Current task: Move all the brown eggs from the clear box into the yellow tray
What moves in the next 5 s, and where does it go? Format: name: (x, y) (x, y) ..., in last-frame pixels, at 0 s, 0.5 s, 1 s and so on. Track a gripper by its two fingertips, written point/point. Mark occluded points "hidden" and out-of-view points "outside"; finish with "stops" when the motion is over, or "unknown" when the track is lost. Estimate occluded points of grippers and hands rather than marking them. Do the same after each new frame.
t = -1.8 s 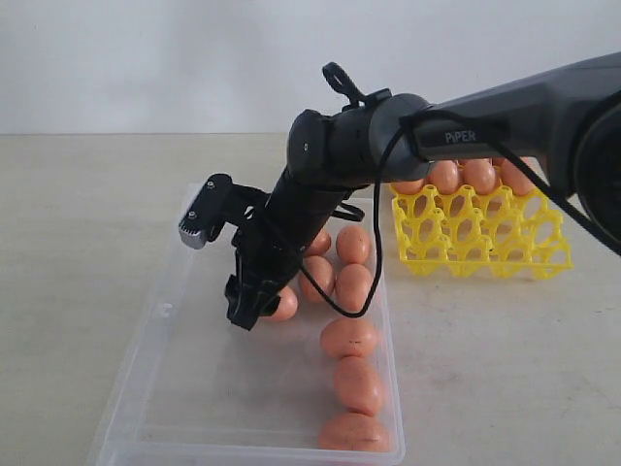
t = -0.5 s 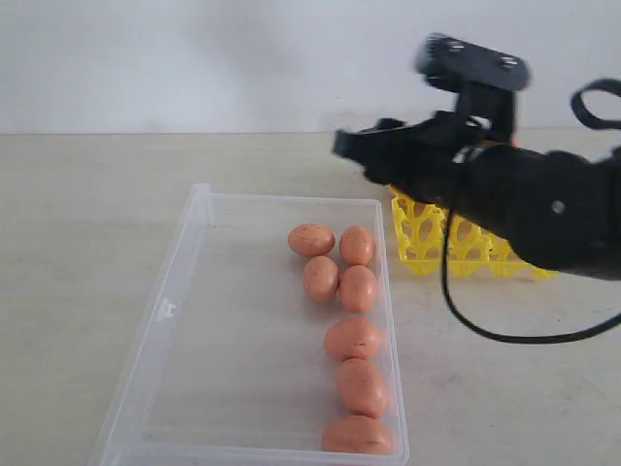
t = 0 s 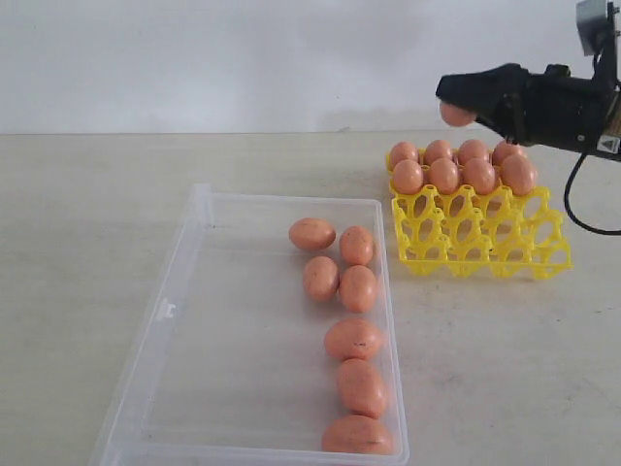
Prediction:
brown egg: (457, 108) (439, 175) (422, 182) (416, 188) (412, 197) stops
robot's right gripper: (440, 88)/(454, 101) (420, 168)/(435, 162) (402, 187)/(423, 177) (399, 186)/(420, 178) (396, 185)/(421, 176) (402, 115)/(430, 104) (343, 141)/(343, 140) (268, 147)/(268, 147) (316, 287)/(317, 282) (327, 325)/(332, 291) (349, 343)/(352, 307)

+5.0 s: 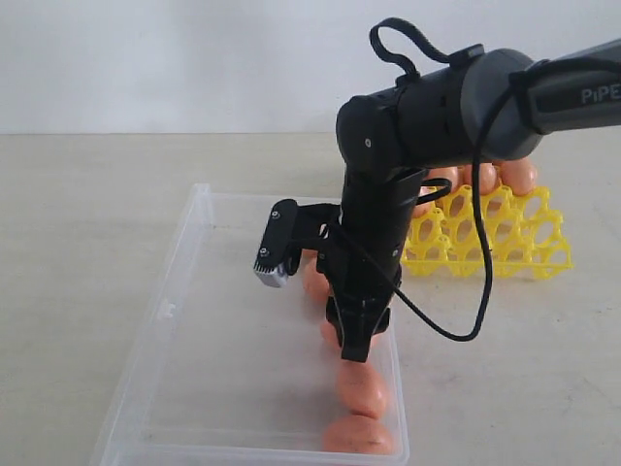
brown egg: (349, 332) (353, 329) (355, 332) (341, 301) (341, 218) (510, 175) hidden (482, 115) (460, 167) (451, 192) (449, 194)
robot's right gripper: (349, 343)/(352, 307) (331, 326)/(340, 292) (339, 356)/(351, 324) (326, 336)/(342, 305) (252, 215)/(284, 200) (498, 148)/(535, 159) outside (466, 92)/(475, 107) (427, 175)/(445, 169) (428, 185)/(447, 181) (426, 183)/(447, 179)

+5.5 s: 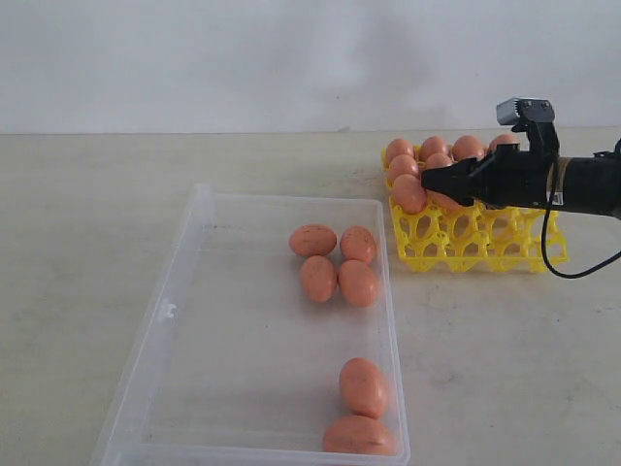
brown egg: (364, 387) (364, 387) (364, 387) (364, 387) (364, 387) (364, 387) (364, 387) (383, 391) (392, 403) (397, 410) (363, 386)
brown egg: (318, 279) (318, 279) (318, 279) (318, 279) (318, 279) (318, 279) (318, 279) (327, 282) (335, 288) (341, 291) hidden
brown egg: (358, 283) (358, 283) (358, 283) (358, 283) (358, 283) (358, 283) hidden hidden hidden hidden (382, 295)
clear plastic box: (267, 327) (267, 327) (267, 327) (267, 327) (267, 327) (267, 327) (267, 327) (286, 331) (294, 338) (298, 343) (298, 343)
robot's right gripper: (423, 178)/(443, 175) (426, 155)/(447, 153) (393, 100)/(393, 100) (299, 94)/(300, 93) (386, 289)/(386, 288) (335, 324)/(336, 323) (321, 373)/(358, 337) (334, 403)/(375, 371) (352, 422)/(393, 388) (367, 415)/(393, 391) (321, 383)/(346, 365)

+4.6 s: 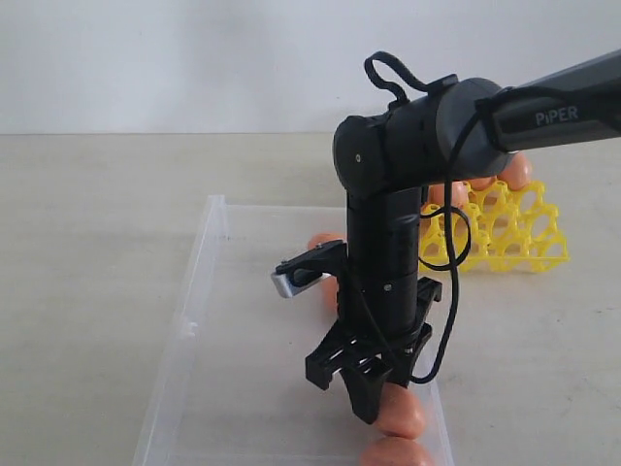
brown egg: (397, 410) (358, 382) (335, 360) (363, 368) (352, 384) (356, 396) (371, 407) (351, 363) (320, 250) hidden hidden
robot's right gripper: (367, 416)/(393, 391) (316, 366)/(326, 359) (298, 327)/(299, 326) (293, 361)/(324, 323) (332, 388)/(360, 345) (323, 385)/(353, 345) (324, 422)/(362, 387) (348, 436)/(370, 397) (321, 385)/(341, 353) (324, 112)/(366, 117) outside/(575, 27)

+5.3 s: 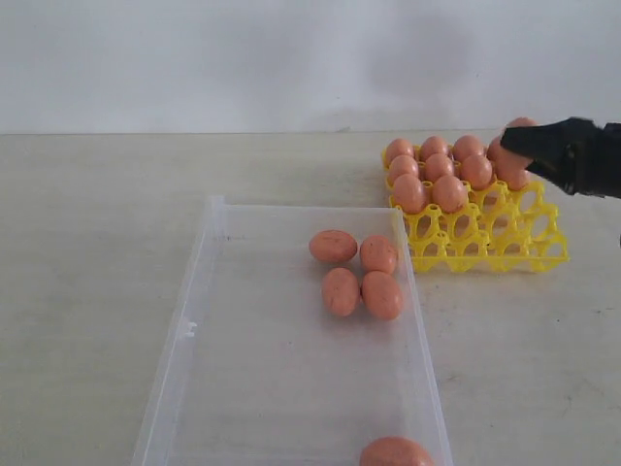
brown egg: (519, 141) (484, 160) (484, 182) (486, 188) stops
robot's right gripper: (506, 136)/(517, 151) (460, 166)/(483, 161) (467, 193)/(491, 186) (470, 193)/(494, 187) (463, 178)/(499, 175) (466, 141)/(501, 141) (373, 45)/(373, 45) (332, 65)/(332, 65) (300, 225)/(334, 213) (313, 280)/(356, 268) (325, 304)/(359, 294)

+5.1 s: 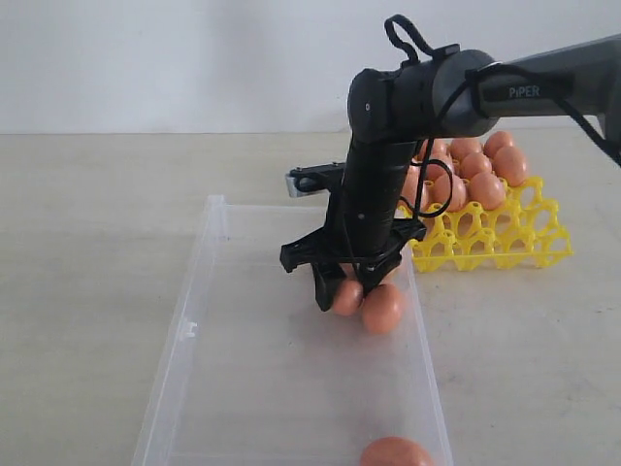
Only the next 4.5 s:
brown egg: (345, 295) (339, 164) (455, 30) (618, 35) hidden hidden (518, 131) (521, 167) (524, 169) (532, 183)
robot's right gripper: (324, 303)/(358, 293) (291, 146)/(327, 138) (442, 3)/(488, 1) outside outside (515, 27)/(538, 18) (557, 136)/(571, 140) (496, 170)/(511, 167) (508, 171)/(526, 164) (514, 185)/(534, 179)

